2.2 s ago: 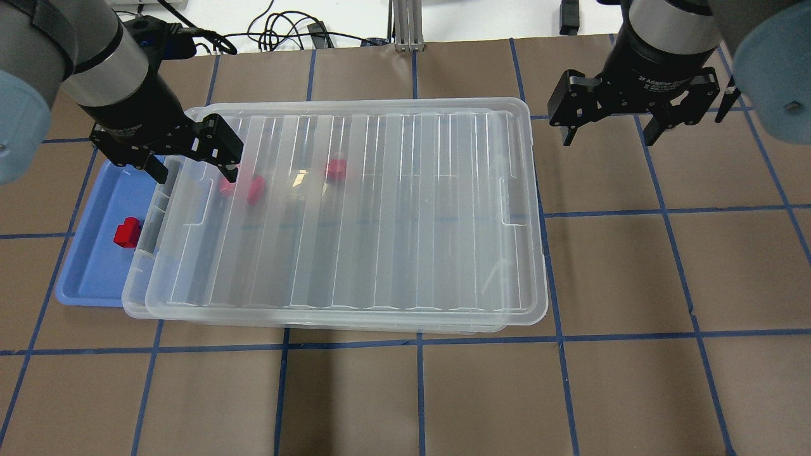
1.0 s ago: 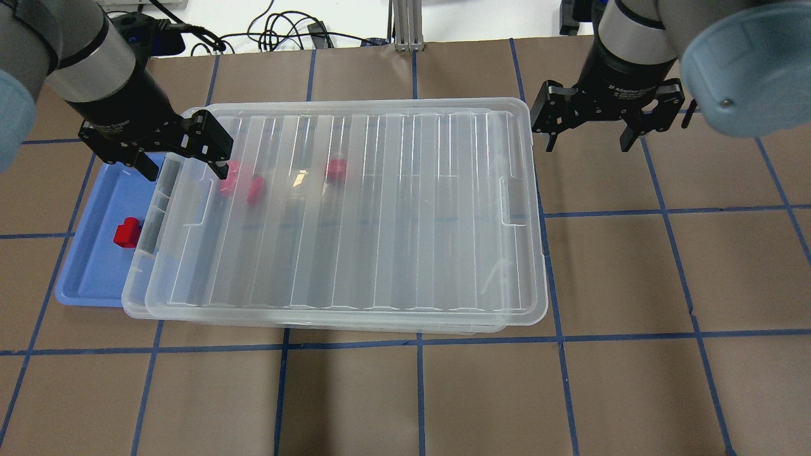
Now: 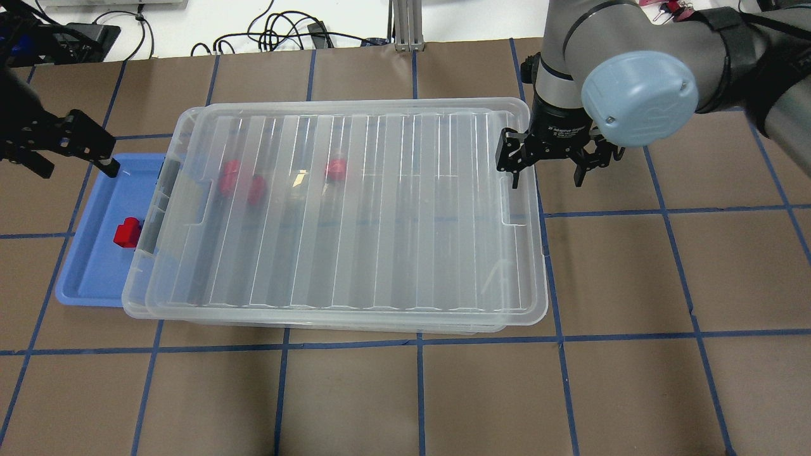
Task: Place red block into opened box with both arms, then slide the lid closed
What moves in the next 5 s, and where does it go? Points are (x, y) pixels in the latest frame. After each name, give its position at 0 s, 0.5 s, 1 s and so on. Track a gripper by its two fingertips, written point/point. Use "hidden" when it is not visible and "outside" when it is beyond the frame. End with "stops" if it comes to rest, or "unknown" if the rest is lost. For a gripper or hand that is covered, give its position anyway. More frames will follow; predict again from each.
clear plastic lid: (354, 210) (368, 210) (383, 210) (403, 210) (431, 210) (463, 210) (473, 210) stops
red block: (128, 233) (128, 233) (128, 233) (128, 233) (128, 233) (127, 233) (122, 231) (95, 206) (59, 167) (74, 149) (160, 181)
robot's left gripper: (25, 179)/(86, 176) outside/(51, 190) (34, 198)/(81, 202) (58, 207)/(102, 210) (83, 223)/(125, 226) (101, 236)/(139, 238) (116, 238)/(137, 240) (93, 212)/(109, 214) (46, 169)/(64, 171) (102, 150)/(122, 151) (179, 179)/(198, 179)
robot's right gripper: (518, 187)/(575, 186) (526, 192)/(582, 190) (548, 186)/(605, 184) (583, 182)/(641, 178) (615, 179)/(675, 175) (636, 179)/(697, 173) (645, 178)/(707, 173) (639, 165)/(700, 161) (619, 122)/(685, 127) (565, 103)/(639, 109) (556, 106)/(629, 110)

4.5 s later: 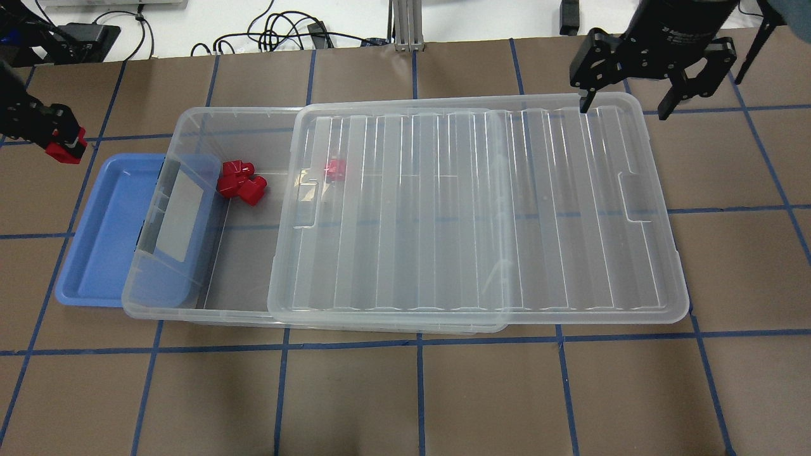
red block: (66, 146) (152, 178) (215, 210) (226, 228) (231, 237) (237, 245) (241, 251) stops
robot's left gripper: (93, 149)/(113, 150) (174, 176)/(194, 176) (211, 218)/(228, 219) (224, 237)/(240, 238) (229, 245)/(245, 245) (230, 249)/(248, 249) (214, 241)/(253, 242) (187, 207)/(235, 208) (139, 153)/(196, 154) (150, 145)/(216, 146) (161, 157)/(228, 158)
robot's right gripper: (568, 103)/(641, 110) (556, 106)/(629, 110) (558, 108)/(631, 111) (558, 109)/(631, 112) (557, 109)/(630, 112) (557, 109)/(630, 112) (557, 109)/(630, 112) (557, 109)/(630, 112) (588, 101)/(660, 104) (668, 101)/(738, 98) (692, 151)/(756, 152)

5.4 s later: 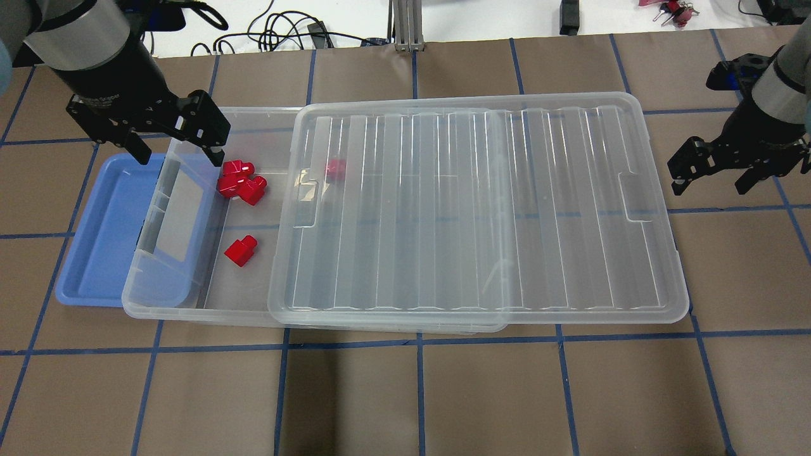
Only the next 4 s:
clear plastic lid: (473, 210) (473, 210) (461, 210) (428, 207) (393, 204) (374, 203) (364, 204) stops
robot's right gripper: (679, 187)/(738, 186) (669, 194)/(727, 194) (650, 192)/(706, 196) (608, 182)/(662, 190) (566, 176)/(620, 184) (554, 175)/(607, 184) (546, 173)/(600, 181) (553, 153)/(609, 161) (580, 125)/(646, 133)

